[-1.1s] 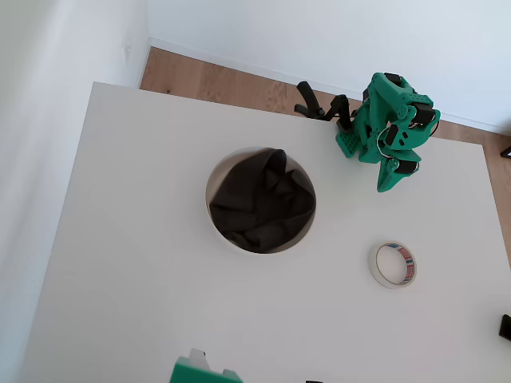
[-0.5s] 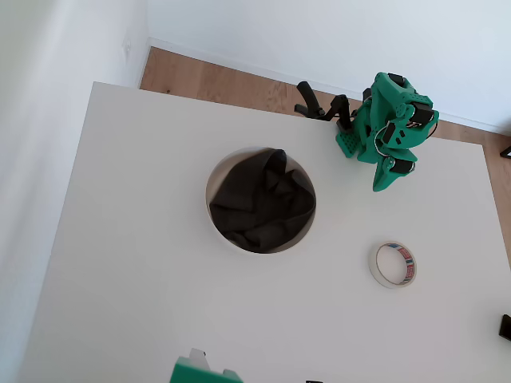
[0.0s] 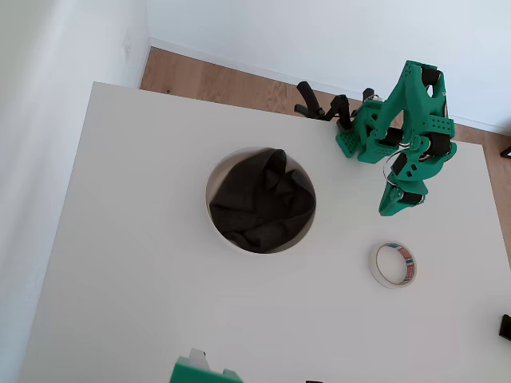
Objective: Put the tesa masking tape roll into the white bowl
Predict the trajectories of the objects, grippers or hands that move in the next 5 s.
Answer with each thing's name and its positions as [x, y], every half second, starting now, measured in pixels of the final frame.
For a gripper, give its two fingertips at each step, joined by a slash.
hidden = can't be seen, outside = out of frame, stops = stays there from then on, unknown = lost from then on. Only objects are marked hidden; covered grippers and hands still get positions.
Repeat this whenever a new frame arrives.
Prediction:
white masking tape roll: [393, 265] [393, 265] [393, 265] [394, 264] [399, 260] [380, 246] [327, 219] [273, 193] [246, 188] [236, 199] [236, 199]
gripper: [379, 213]/[379, 215] [389, 234]/[395, 251] [386, 240]/[392, 259] [386, 238]/[391, 257] [393, 235]/[394, 238] [393, 233]/[394, 236] [406, 208]/[408, 210] [287, 167]/[285, 167] [258, 181]/[249, 184] [260, 182]/[260, 182] [307, 203]/[307, 203]

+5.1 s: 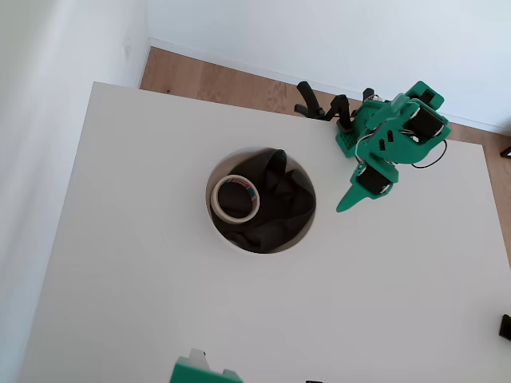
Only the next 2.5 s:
gripper: [337, 211]/[337, 211] [417, 196]/[417, 196] [389, 194]/[389, 194] [382, 193]/[382, 193] [378, 192]/[378, 192] [378, 192]/[378, 192]

